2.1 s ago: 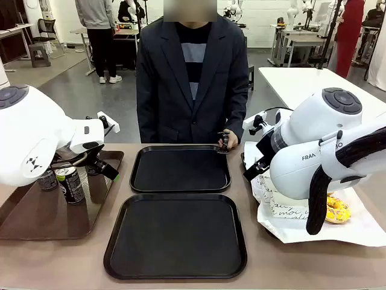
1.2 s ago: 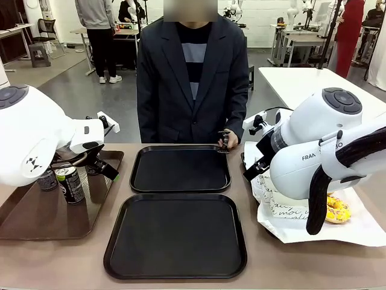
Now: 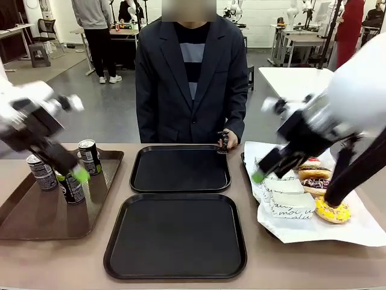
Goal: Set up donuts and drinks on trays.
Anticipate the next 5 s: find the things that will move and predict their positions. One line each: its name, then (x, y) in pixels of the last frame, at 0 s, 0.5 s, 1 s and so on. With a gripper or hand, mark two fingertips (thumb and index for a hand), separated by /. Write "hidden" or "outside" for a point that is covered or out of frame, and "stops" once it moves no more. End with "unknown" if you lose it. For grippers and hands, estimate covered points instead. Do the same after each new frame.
metal tongs: (224, 142) (224, 140) (225, 131) (234, 128) (287, 126) (321, 141) (314, 139) (307, 136) (300, 134) (292, 124) (262, 120)
red glazed donut: (306, 163) (306, 163) (306, 163) (306, 163) (306, 163) (306, 163) (304, 154) (303, 145) (302, 136) (293, 123) (253, 114)
white paper box with script: (274, 169) (274, 169) (274, 169) (274, 169) (274, 169) (274, 169) (274, 169) (274, 169) (274, 169) (264, 159) (197, 138)
hand on the left: outside outside outside outside outside outside outside outside (232, 135)/(233, 144) (251, 146)/(249, 153) (186, 130)/(185, 142)
hand on the right: (224, 132)/(227, 147) (224, 131)/(227, 146) (226, 126)/(227, 140) (235, 122)/(236, 138) (283, 118)/(292, 130) (317, 133)/(330, 140) (308, 131)/(321, 138) (299, 130)/(312, 136) (291, 128)/(303, 134) (285, 123)/(296, 129) (265, 119)/(262, 130)
robot's left gripper: (84, 176)/(69, 172) (24, 98)/(29, 125) outside outside outside outside outside outside outside (13, 115)/outside (56, 143)/(21, 147)
robot's right gripper: (278, 174)/(257, 177) (370, 112)/(382, 86) outside outside outside stops

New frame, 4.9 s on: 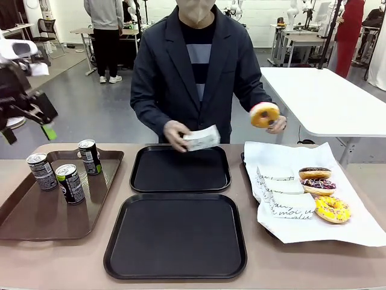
black and green drink can: (71, 184) (71, 184) (71, 184) (71, 184) (70, 184) (65, 179) (48, 151) (34, 130) (51, 134) (93, 136) (118, 138)
metal tongs: (271, 121) (224, 117) (217, 118) (229, 104) (240, 103) (234, 104) (227, 105) (222, 106) (230, 109) (245, 112) (255, 110)
red glazed donut: (265, 115) (206, 111) (185, 123) (187, 132) (206, 166) (206, 171) stops
white paper box with script: (201, 138) (180, 135) (183, 135) (187, 141) (206, 174) stops
hand on the left: (190, 132)/(189, 144) (171, 123)/(169, 135) (172, 123)/(173, 133) (174, 132)/(175, 142) (189, 156)/(189, 167) (176, 137)/(173, 144) outside outside outside (180, 120)/(184, 130) (236, 154)/(241, 163)
hand on the right: (273, 120)/(269, 130) (235, 114)/(234, 126) (227, 109)/(221, 121) (234, 109)/(230, 120) (240, 106)/(238, 119) (234, 107)/(232, 120) (227, 108)/(225, 121) (221, 109)/(219, 123) (227, 111)/(226, 124) (239, 111)/(241, 124) (244, 107)/(251, 120)
robot's left gripper: (49, 137)/(13, 142) (71, 160)/(39, 163) (78, 168)/(48, 168) (83, 175)/(53, 174) (80, 181)/(60, 180) (76, 182)/(64, 182) (60, 155)/(39, 155) (47, 125)/(25, 127) (48, 129)/(26, 130) (106, 133)/(87, 130) (146, 139)/(131, 134)

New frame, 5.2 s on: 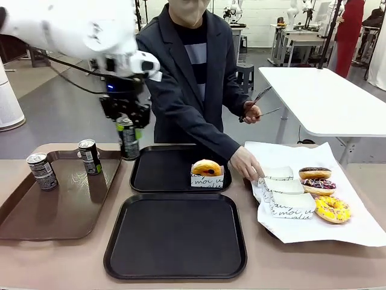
black and green drink can: (128, 139) (65, 151) (62, 156) (93, 153) (133, 146) (134, 151) (135, 157) (114, 163) (67, 176) (89, 171) (111, 166)
metal tongs: (258, 109) (280, 116) (329, 133) (327, 150) (290, 114) (259, 109) (229, 105) (240, 99) (251, 95) (238, 98) (225, 100)
chocolate glazed donut: (315, 174) (315, 174) (315, 174) (311, 173) (273, 121) (234, 122) (195, 124) (196, 148) (212, 230) (213, 236) (213, 243)
white paper box with script: (276, 178) (240, 153) (173, 127) (173, 126) (182, 132) (185, 132) (188, 132) (200, 158) (215, 239) (215, 243) (215, 248)
hand on the left: (258, 168)/(264, 176) (225, 143)/(229, 153) (162, 118)/(163, 129) (163, 117)/(165, 128) (171, 122)/(171, 132) (173, 122)/(173, 131) (175, 123)/(176, 131) (183, 146)/(184, 157) (197, 218)/(196, 238) outside outside
hand on the right: (247, 106)/(255, 118) (270, 114)/(281, 125) (321, 133)/(339, 137) (326, 143)/(342, 149) (293, 108)/(300, 117) (265, 105)/(270, 115) (238, 103)/(241, 113) (245, 100)/(246, 112) (243, 95)/(253, 109) (236, 100)/(240, 114) (228, 106)/(228, 118)
robot's left gripper: (135, 138)/(120, 133) (67, 155)/(53, 148) (73, 157)/(59, 150) (103, 153)/(89, 146) (141, 146)/(128, 140) (145, 165)/(133, 158) (144, 158)/(131, 152) (123, 160)/(109, 156) (77, 172)/(62, 169) (78, 173)/(63, 170) (98, 169)/(83, 166)

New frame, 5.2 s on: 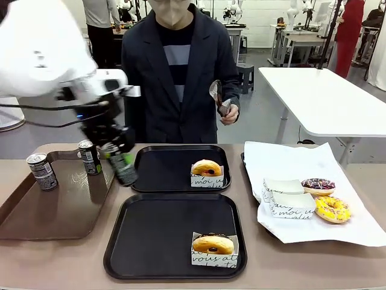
black and green drink can: (120, 164) (151, 159) (157, 166) stops
metal tongs: (220, 101) (216, 100) (230, 113) (290, 138) (330, 162) (325, 163) (318, 148) (293, 132) (277, 124) (273, 121) (273, 121)
dark sprinkled donut: (318, 187) (318, 187) (318, 187) (318, 187) (318, 187) (315, 185) (313, 165) (297, 139) (284, 125) (279, 119) (280, 119)
hand on the left: outside outside outside outside outside outside outside (158, 142)/(153, 146) (198, 138)/(197, 144) (262, 162)/(266, 176) (267, 174)/(267, 185)
hand on the right: (226, 108)/(223, 120) (221, 106)/(218, 118) (232, 111)/(240, 126) (285, 133)/(299, 143) (322, 152)/(339, 160) (321, 153)/(337, 160) (315, 139)/(328, 145) (288, 127)/(300, 132) (271, 121)/(281, 127) (265, 118)/(275, 126) (266, 118)/(276, 126)
robot's left gripper: (130, 162)/(115, 158) (160, 160)/(146, 155) (166, 166)/(153, 161) (169, 167)/(151, 160) (167, 158)/(145, 149) (163, 151)/(136, 144) (164, 152)/(136, 145) (140, 135)/(111, 133) (54, 136)/(22, 139) stops

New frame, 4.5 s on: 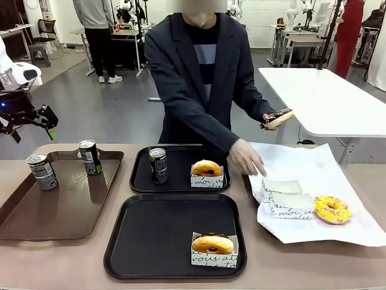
black and green drink can: (42, 172) (42, 172) (42, 172) (42, 172) (42, 172) (42, 172) (42, 172) (44, 172) (42, 172) (17, 163) (5, 160)
metal tongs: (273, 121) (273, 121) (259, 115) (228, 112) (215, 112) (214, 116) (232, 106) (245, 108) (253, 110) (251, 109) (238, 108)
dark sprinkled donut: (279, 119) (280, 119) (261, 111) (211, 109) (185, 115) (183, 120) (179, 107) (191, 133) (211, 195) (211, 211) (209, 211)
white paper box with script: (282, 191) (279, 189) (233, 130) (195, 129) (181, 131) (184, 129) (182, 117) (196, 145) (212, 203) (211, 216) (210, 217)
hand on the left: (262, 162)/(266, 176) (267, 174)/(267, 185) (220, 122)/(221, 131) (182, 120)/(184, 129) (169, 120)/(170, 128) (172, 120)/(174, 128) (166, 110)/(170, 119) (175, 133)/(179, 148) (194, 187)/(196, 203) (192, 181)/(192, 198) (166, 148)/(163, 159)
hand on the right: (265, 118)/(275, 126) (266, 118)/(276, 126) (255, 117)/(260, 125) (236, 109)/(235, 118) (223, 107)/(220, 114) (220, 109)/(216, 117) (234, 111)/(230, 121) (242, 111)/(240, 123) (248, 110)/(249, 123) (245, 108)/(246, 122) (235, 110)/(233, 123)
robot's left gripper: (53, 138)/(21, 142) (52, 138)/(21, 142) (53, 152)/(23, 153) (51, 160)/(22, 160) (54, 164)/(25, 165) (55, 168)/(26, 168) (58, 170)/(31, 172) (56, 171)/(37, 172) (55, 171)/(37, 171) (27, 157)/(5, 157) (13, 154)/outside

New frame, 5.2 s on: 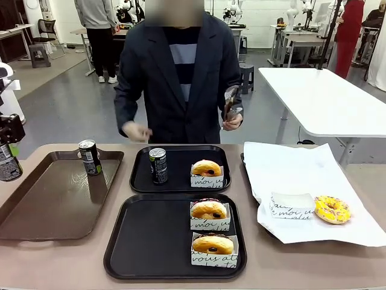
black and green drink can: (4, 161) (18, 153) (77, 160) (136, 166) (153, 175) (155, 178) (160, 186) (164, 203) (162, 212) stops
metal tongs: (230, 107) (220, 106) (249, 119) (278, 131) (310, 163) (318, 179) (310, 166) (287, 131) (268, 115) (263, 112) (258, 110)
yellow sprinkled donut: (332, 210) (332, 210) (332, 210) (332, 210) (332, 210) (332, 210) (324, 183) (300, 129) (279, 110) (273, 107) (267, 104)
white paper box with script: (293, 206) (293, 206) (293, 206) (293, 206) (293, 206) (293, 206) (290, 206) (287, 205) (284, 193) (276, 165) (269, 136)
hand on the left: (151, 132)/(147, 140) outside outside outside outside outside outside outside (234, 129)/(240, 135) (242, 128)/(247, 136) (250, 126)/(254, 137)
hand on the right: (229, 112)/(226, 124) (219, 111)/(217, 123) (242, 115)/(247, 128) (264, 120)/(277, 133) (290, 148)/(306, 156) (298, 163)/(314, 169) (289, 154)/(303, 160) (265, 126)/(277, 133) (251, 114)/(259, 123) (247, 112)/(255, 121) (243, 110)/(252, 119)
robot's left gripper: (15, 155)/outside (29, 153)/(7, 152) (107, 159)/(90, 150) (154, 169)/(141, 159) (165, 181)/(152, 171) (164, 181)/(152, 171) (173, 186)/(159, 178) (176, 205)/(161, 197) (177, 215)/(156, 203) (179, 209)/(155, 197) (166, 206)/(140, 191)

